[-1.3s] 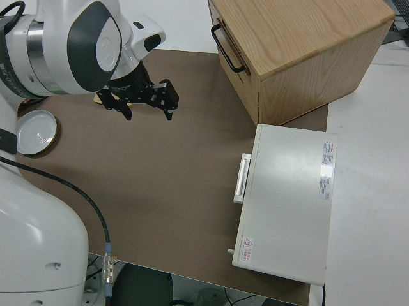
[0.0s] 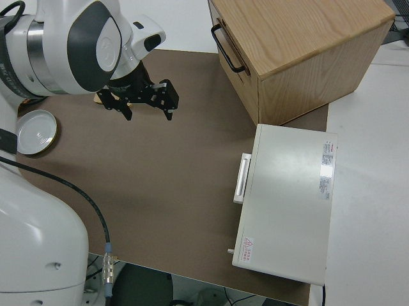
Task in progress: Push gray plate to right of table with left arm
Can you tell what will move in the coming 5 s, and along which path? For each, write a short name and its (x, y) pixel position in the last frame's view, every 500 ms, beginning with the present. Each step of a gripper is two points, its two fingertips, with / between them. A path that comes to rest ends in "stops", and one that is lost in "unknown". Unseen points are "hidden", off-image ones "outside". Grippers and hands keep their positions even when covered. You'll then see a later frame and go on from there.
gray plate: (36, 132) (36, 132) (36, 132) (36, 132) (36, 132) (37, 134) (38, 136) (68, 146) (98, 156) (123, 165) (132, 167)
left gripper: outside outside outside (19, 130)/(4, 137) (21, 135)/(8, 140) (22, 136)/(13, 139) (22, 136)/(17, 138) (50, 148)/(46, 149) (78, 160)/(74, 160) (102, 170)/(98, 170) (112, 171)/(103, 172)

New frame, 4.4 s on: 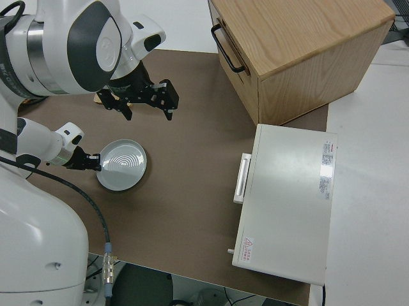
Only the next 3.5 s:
gray plate: (121, 164) (131, 166) (140, 168) (148, 170) stops
left gripper: (100, 170)/(97, 170) (110, 171)/(102, 172) (119, 172)/(106, 174) (125, 171)/(108, 175) (87, 150)/(68, 155) (49, 128)/(27, 134) outside outside

